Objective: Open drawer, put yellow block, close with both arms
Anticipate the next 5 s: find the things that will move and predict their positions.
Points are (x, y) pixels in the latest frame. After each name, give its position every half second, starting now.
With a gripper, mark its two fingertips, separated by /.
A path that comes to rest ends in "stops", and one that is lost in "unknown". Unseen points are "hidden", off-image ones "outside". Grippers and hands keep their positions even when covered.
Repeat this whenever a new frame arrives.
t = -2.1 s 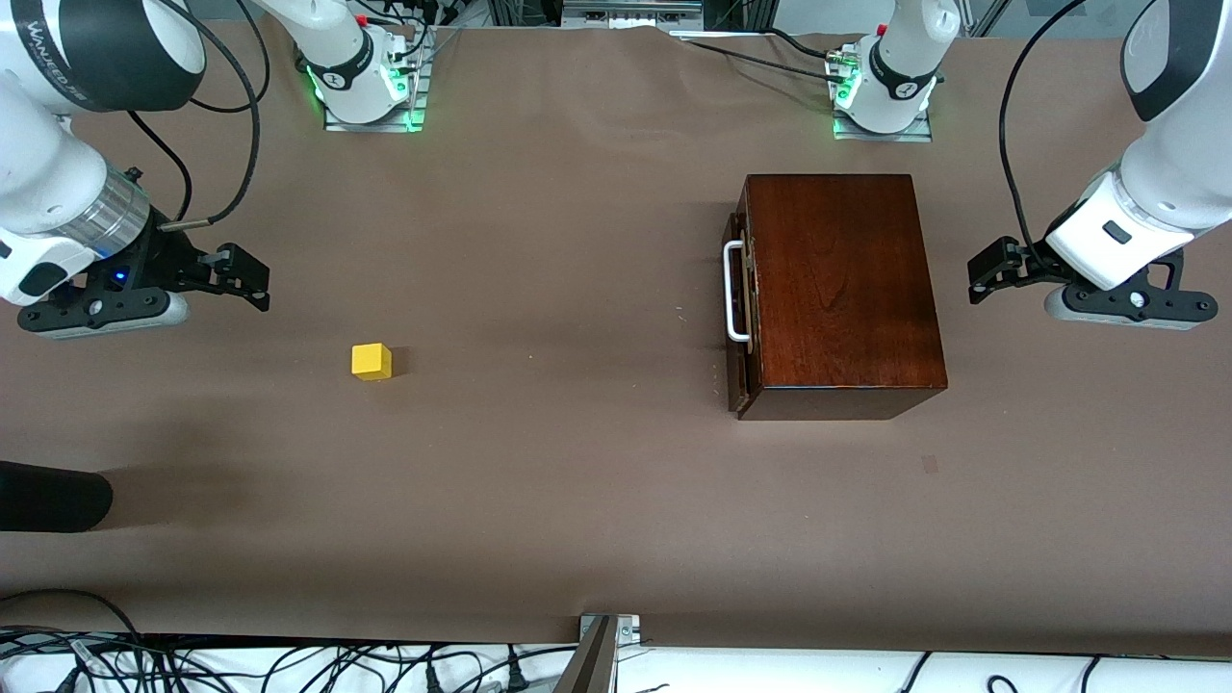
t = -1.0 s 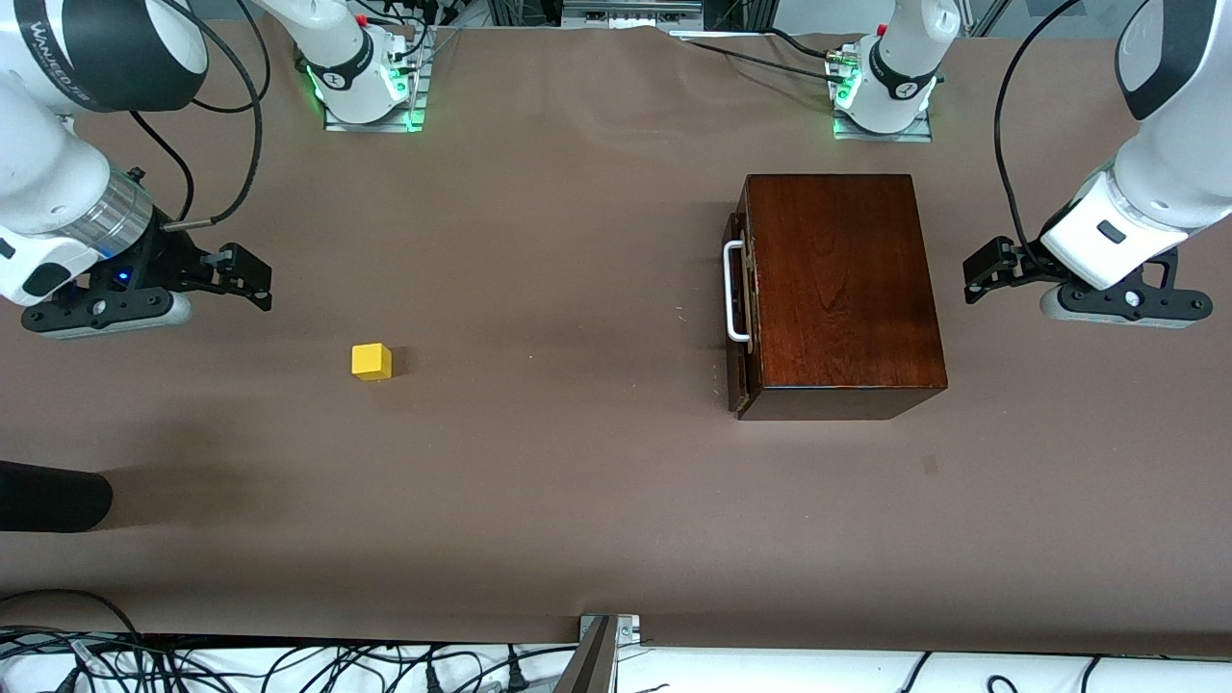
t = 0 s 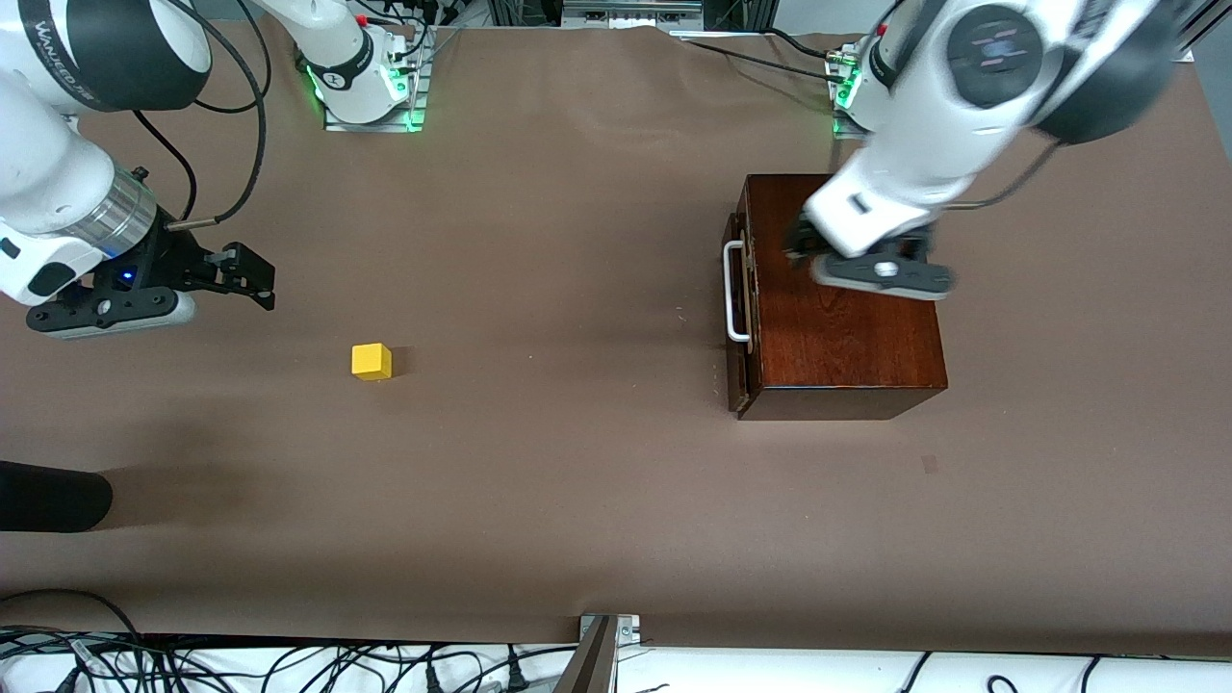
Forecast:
yellow block: (372, 360) (372, 360) (372, 360) (372, 360) (372, 360) (372, 361) (373, 364) (372, 364) (368, 365) (344, 370) (368, 353)
wooden drawer with white handle: (824, 293) (824, 293) (824, 293) (824, 293) (824, 293) (823, 293) (810, 293) (776, 293) (758, 293) stops
robot's left gripper: (798, 259)/(869, 269) (707, 289)/(770, 292) (696, 292)/(754, 290) (689, 284)/(744, 281) (681, 289)/(736, 286) (680, 294)/(732, 291) (667, 292)/(719, 290) (617, 291)/(669, 290) (604, 295)/(657, 293) (623, 288)/(684, 281) (757, 300)/(829, 297)
robot's right gripper: (193, 314)/(268, 304) (192, 314)/(267, 304) (215, 332)/(286, 323) (241, 346)/(307, 338) (283, 367)/(342, 360) (337, 369)/(388, 361) (349, 369)/(399, 359) (341, 370)/(391, 359) (354, 362)/(387, 355) (326, 376)/(357, 370) (328, 369)/(359, 356)

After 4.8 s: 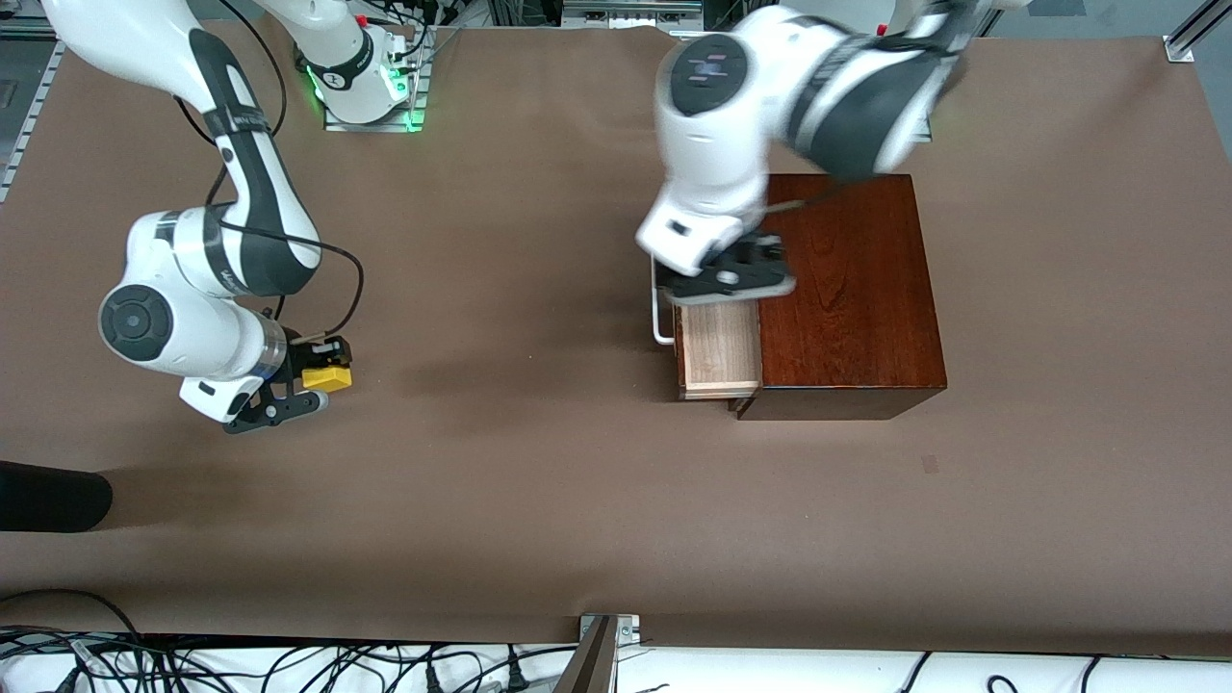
yellow block: (325, 373) (428, 323) (580, 277) (685, 235) (704, 235) (703, 248) (703, 261) stops
robot's left gripper: (691, 289)/(759, 281) (873, 306)/(950, 312) (985, 263)/(1065, 262) (995, 262)/(1074, 260) (992, 262)/(1071, 260) (991, 261)/(1070, 260) (990, 261)/(1069, 260) (989, 261)/(1068, 260) (989, 261)/(1068, 260) (978, 259)/(1055, 259) (903, 238)/(969, 267)
robot's right gripper: (311, 371)/(343, 362) (402, 348)/(431, 327) (568, 292)/(586, 262) (687, 245)/(690, 216) (713, 241)/(709, 214) (704, 257)/(699, 230) (699, 272)/(695, 246) (700, 285)/(696, 259) (708, 293)/(702, 249) (695, 286)/(703, 233) (415, 354)/(478, 291)

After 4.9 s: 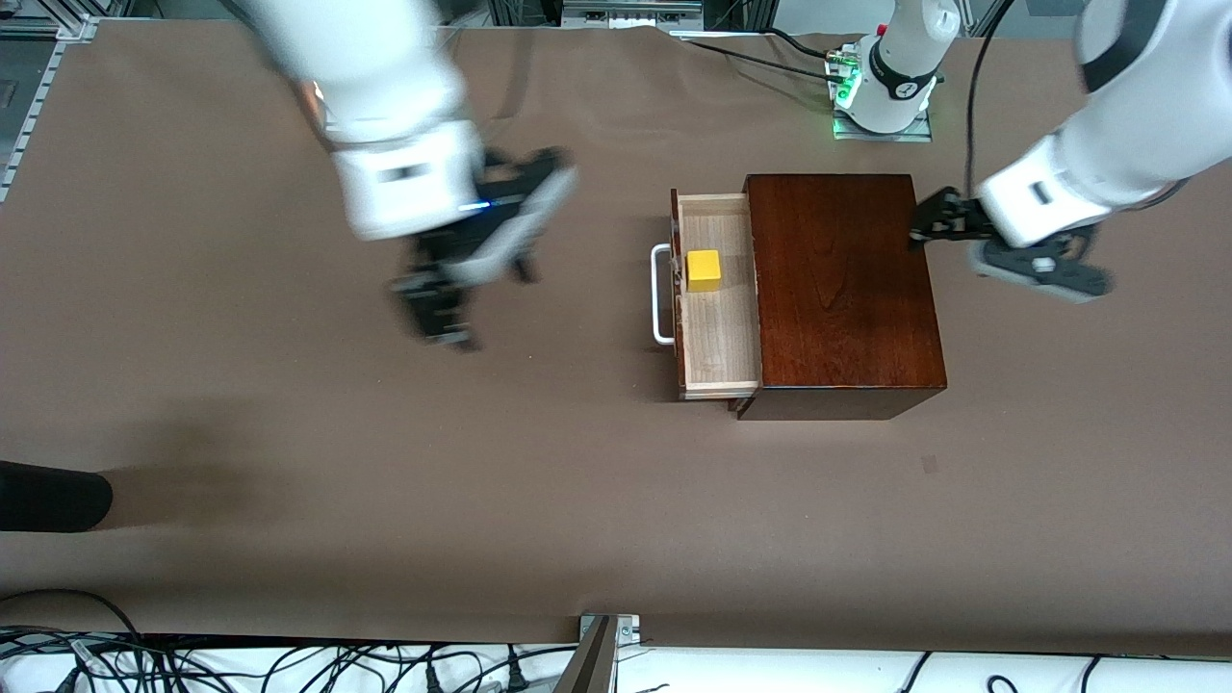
wooden drawer with white handle: (755, 293) (755, 293) (755, 293) (758, 293) (776, 293) (800, 293) (818, 293) stops
robot's left gripper: (919, 241)/(988, 263) (738, 186)/(777, 240) (646, 235)/(653, 295) (615, 247)/(607, 299) (665, 249)/(658, 301) (701, 248)/(698, 302) (725, 259)/(725, 314) (738, 266)/(742, 326) (909, 299)/(942, 366) (995, 295)/(1074, 326) (1017, 264)/(1092, 272)
robot's right gripper: (467, 347)/(522, 285) (168, 318)/(253, 272) (117, 251)/(197, 226) (156, 262)/(231, 238) (132, 264)/(211, 244) (93, 271)/(174, 256) (95, 271)/(176, 255) (102, 263)/(182, 246) (109, 263)/(188, 246) (121, 264)/(200, 245) (124, 264)/(203, 244)

